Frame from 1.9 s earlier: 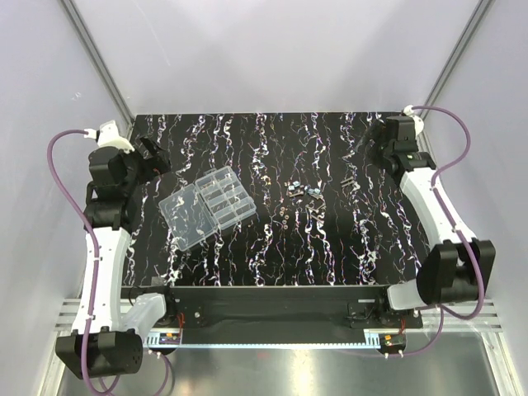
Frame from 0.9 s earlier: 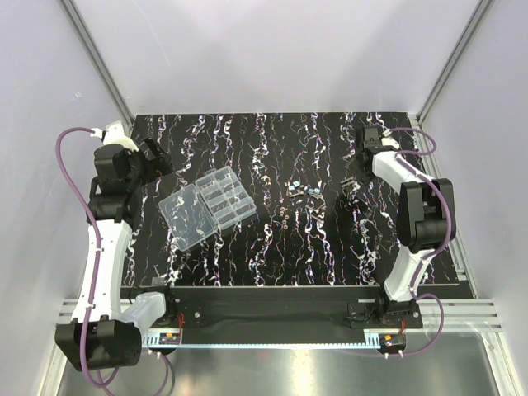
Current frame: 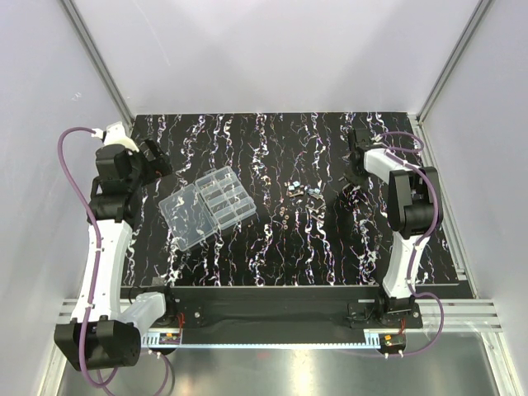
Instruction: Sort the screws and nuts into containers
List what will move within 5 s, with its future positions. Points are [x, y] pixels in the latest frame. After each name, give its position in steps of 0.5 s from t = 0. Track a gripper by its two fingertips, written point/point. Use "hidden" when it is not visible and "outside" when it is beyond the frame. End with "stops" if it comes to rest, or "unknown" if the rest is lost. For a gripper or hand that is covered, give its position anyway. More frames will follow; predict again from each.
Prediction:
dark long screw: [347, 185] hidden hidden hidden hidden [225, 181] stops
robot's right gripper: [351, 182]/[352, 184] [321, 173]/[321, 173] [226, 152]/[226, 152] [222, 182]/[222, 182] [227, 175]/[227, 175] [233, 177]/[233, 177] [226, 177]/[235, 177] [262, 150]/[276, 152] [333, 160]/[344, 164] [334, 167]/[345, 171] [337, 170]/[337, 170]

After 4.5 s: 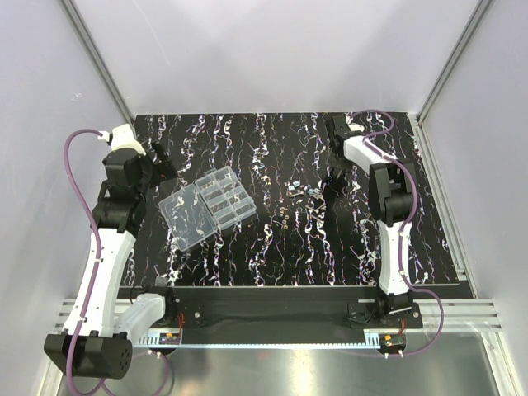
dark long screw: [338, 172] [334, 173] hidden hidden hidden [226, 176] [226, 176] hidden hidden [226, 176] [226, 176]
robot's left gripper: [140, 170]/[170, 160] [140, 170]/[170, 160] [141, 170]/[171, 160] [142, 169]/[172, 160] [143, 169]/[174, 160] [144, 169]/[175, 160] [181, 166]/[209, 165] [264, 175]/[289, 183] [273, 195]/[290, 200] [275, 198]/[287, 201] [278, 197]/[283, 198]
robot's right gripper: [335, 168]/[345, 171] [335, 170]/[335, 170] [240, 148]/[240, 148] [238, 175]/[238, 175] [229, 178]/[230, 178] [224, 177]/[236, 176] [313, 144]/[336, 152] [358, 183]/[380, 196] [360, 176]/[382, 189] stops

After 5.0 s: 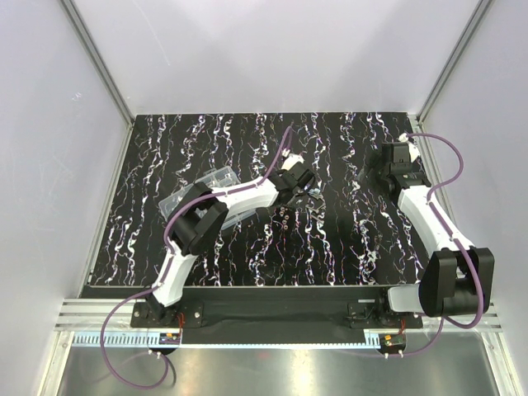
robot's left gripper: [278, 197]/[283, 198] [280, 198]/[280, 199] [263, 180]/[263, 180] [210, 189]/[210, 189] [209, 192]/[212, 191] [238, 177]/[256, 177] [267, 192]/[283, 197] [273, 194]/[288, 198] [277, 196]/[285, 198] stops
robot's right gripper: [360, 177]/[379, 189] [359, 178]/[379, 189] [351, 174]/[369, 186] [346, 175]/[363, 185] [346, 175]/[363, 186] [346, 178]/[365, 189] [349, 180]/[368, 192] stops

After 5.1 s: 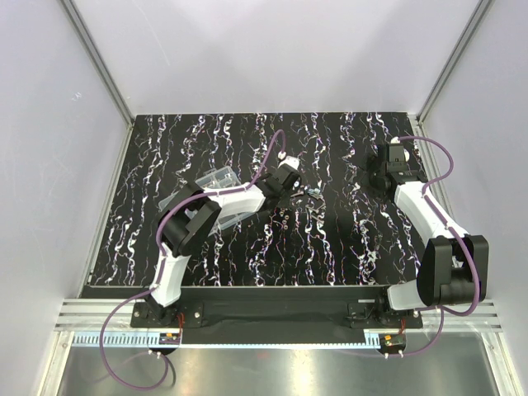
robot's left gripper: [280, 198]/[283, 199] [281, 200]/[281, 200] [273, 200]/[281, 202] [273, 196]/[284, 200] [276, 203]/[287, 208] [277, 203]/[288, 207] [279, 205]/[289, 207] [282, 205]/[286, 206] [280, 204]/[284, 205] [259, 191]/[262, 191] [216, 192]/[219, 191]

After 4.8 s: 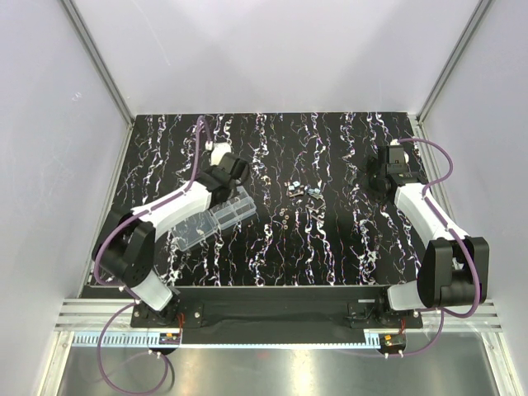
robot's left gripper: [223, 190]/[227, 190] [210, 190]/[214, 189] [206, 193]/[219, 190] [247, 184]/[268, 185] [277, 200]/[296, 205] [278, 203]/[293, 207] [278, 207]/[290, 210] [283, 208]/[286, 208] [280, 206]/[283, 206] [277, 199]/[287, 200] [274, 211]/[284, 213]

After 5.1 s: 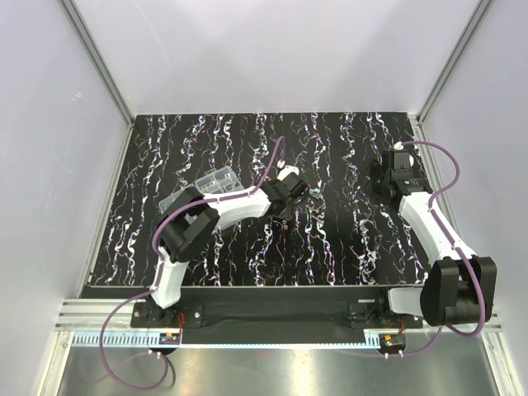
robot's left gripper: [275, 210]/[286, 212] [279, 210]/[285, 211] [280, 210]/[284, 210] [274, 197]/[277, 198] [227, 191]/[230, 191] [219, 198]/[223, 198] [215, 199]/[232, 197] [272, 200]/[289, 204] [273, 210]/[287, 214] [275, 216]/[286, 218] [279, 214]/[283, 215]

